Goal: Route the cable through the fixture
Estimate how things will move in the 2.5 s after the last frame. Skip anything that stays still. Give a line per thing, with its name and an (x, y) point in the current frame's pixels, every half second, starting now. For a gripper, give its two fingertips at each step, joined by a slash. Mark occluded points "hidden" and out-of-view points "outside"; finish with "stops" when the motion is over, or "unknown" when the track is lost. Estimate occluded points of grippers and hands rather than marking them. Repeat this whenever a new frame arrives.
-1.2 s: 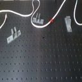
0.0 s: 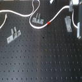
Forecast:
white cable with red tape: (41, 28) (40, 28) (40, 28) (40, 28) stops
robot gripper: (70, 11)/(71, 9) (68, 14)/(69, 12) (66, 17)/(67, 15) (64, 19)/(65, 17) (63, 20)/(64, 18) (62, 21)/(63, 19)

